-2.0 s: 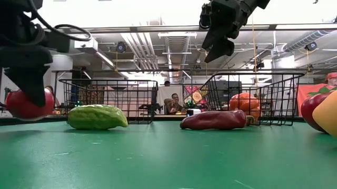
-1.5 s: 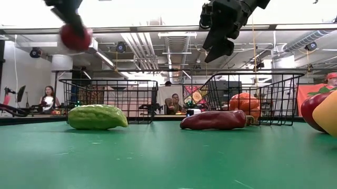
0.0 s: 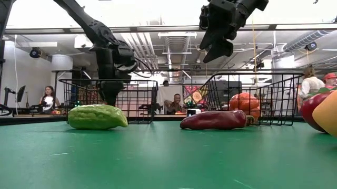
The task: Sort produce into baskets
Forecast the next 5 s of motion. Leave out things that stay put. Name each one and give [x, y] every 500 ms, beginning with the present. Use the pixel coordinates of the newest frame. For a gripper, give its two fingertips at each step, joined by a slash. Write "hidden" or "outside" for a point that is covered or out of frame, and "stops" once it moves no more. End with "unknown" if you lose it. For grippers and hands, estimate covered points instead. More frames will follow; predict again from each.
dark red chili pepper: [216, 120] [216, 120] [216, 120] [216, 120] [216, 120] [216, 120] [216, 120] [216, 120] [217, 120] [223, 114] [236, 98]
robot's left gripper: [109, 106]/[113, 109] [111, 102]/[115, 105] [111, 99]/[116, 101] [114, 68]/[121, 68] [122, 47]/[127, 39] [129, 35]/[132, 21] [130, 38]/[134, 21] [131, 49]/[137, 36] [133, 56]/[140, 44] [135, 52]/[142, 39] [136, 44]/[142, 30]
robot's right gripper: [201, 47]/[204, 60] [198, 47]/[202, 60] [199, 50]/[203, 62] [195, 42]/[200, 56] [201, 31]/[202, 48] [219, 22]/[213, 42] [242, 57]/[232, 72] [238, 90]/[230, 92] [236, 124]/[230, 116] [234, 117]/[231, 115] [217, 56]/[219, 61]

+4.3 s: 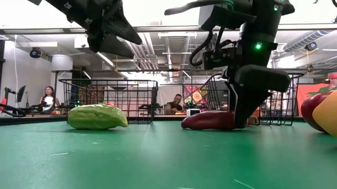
dark red chili pepper: [217, 120] [231, 105] [244, 89] [255, 80] [255, 99] [255, 118] stops
small orange pumpkin: [244, 109] [244, 109] [244, 109] [244, 109] [243, 109] [242, 109] [239, 110] [236, 110] stops
robot's left gripper: [133, 55]/[140, 43] [137, 49]/[143, 35] [137, 41]/[143, 27] [138, 41]/[143, 30] [139, 44]/[143, 34] [139, 48]/[144, 38] [138, 47]/[141, 28] [139, 39]/[144, 15] [144, 31]/[148, 8] [145, 29]/[148, 7] [147, 25]/[150, 3]
robot's right gripper: [236, 125]/[232, 119] [227, 87]/[225, 88] [225, 52]/[230, 55] [257, 76]/[264, 75] [257, 81]/[263, 79] [254, 81]/[264, 78] [248, 70]/[258, 73] [297, 37]/[303, 52] [320, 54]/[329, 67] [318, 86]/[323, 90] [330, 110]/[333, 111]

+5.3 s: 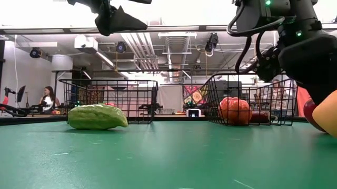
red apple: [325, 112] [240, 65] [171, 31] [166, 30] [162, 24] [156, 14] [151, 4] hidden hidden hidden hidden
robot's left gripper: [147, 26]/[150, 2] [148, 33]/[144, 9] [148, 55]/[149, 41] [150, 37]/[156, 32] [155, 32]/[161, 25] [155, 32]/[160, 27] [148, 18]/[151, 7] outside outside outside outside
robot's right gripper: [327, 116]/[330, 117] [218, 56]/[220, 73] [165, 25]/[166, 38] [160, 21]/[160, 36] [158, 16]/[157, 32] [158, 6]/[157, 27] outside outside outside outside outside

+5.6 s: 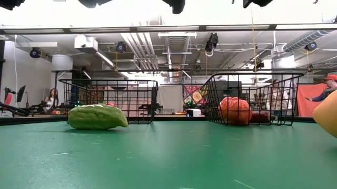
red apple: hidden hidden [137, 63] [134, 93] [136, 110] stops
green bitter gourd: [97, 117] [97, 117] [97, 117] [97, 117] [97, 117] [97, 117] [97, 117] [97, 117] [101, 113] [107, 106] [115, 85]
robot's left gripper: outside [104, 13]/[115, 4] outside [96, 3]/outside [96, 8]/outside [100, 6]/outside [103, 21]/[95, 1] [97, 62]/[85, 65] [99, 102]/[87, 115] [98, 121]/[87, 134] [120, 94]/[114, 98]
robot's right gripper: outside [143, 22]/[153, 29] [130, 56]/[138, 62] [129, 84]/[138, 87] [128, 83]/[138, 86] [137, 39]/[144, 49] outside/[163, 7] outside/[195, 8] outside/[194, 9] outside/[195, 13] outside/[189, 18]

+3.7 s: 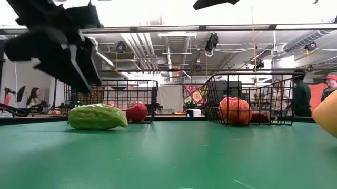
green bitter gourd: [97, 117] [103, 110] [109, 103] [124, 57] [132, 16] [144, 9] [156, 12] [186, 25] [229, 54] [238, 84] [230, 112]
robot's left gripper: [98, 85]/[87, 93] [98, 114]/[85, 129] [101, 117]/[94, 125] [130, 67]/[125, 65] [136, 16]/[132, 6] [154, 14]/[153, 4] [156, 15]/outside [139, 51]/[138, 39] [136, 49]/[135, 35] [135, 50]/[135, 36] [134, 51]/[135, 36]
robot's right gripper: outside/[194, 9] outside/[194, 11] outside/[195, 14] outside/[181, 11] outside/[168, 2] outside outside [172, 17]/[178, 22] [219, 54]/[226, 54] [225, 77]/[234, 75] [217, 64]/[229, 67]

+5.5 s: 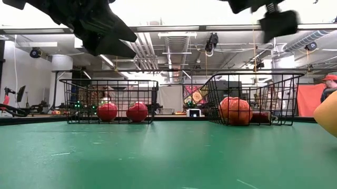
yellow lemon: [335, 114] [335, 114] [335, 114] [315, 101] [240, 45] hidden hidden hidden hidden hidden [134, 28]
robot's left gripper: [134, 55]/[135, 41] [137, 51]/[137, 37] [137, 51]/[137, 37] [140, 46]/[140, 29] [148, 15]/outside outside outside outside outside outside [133, 36]/[138, 30]
robot's right gripper: [251, 12]/[263, 40] outside outside outside [213, 14]/[219, 31] outside outside outside outside outside outside

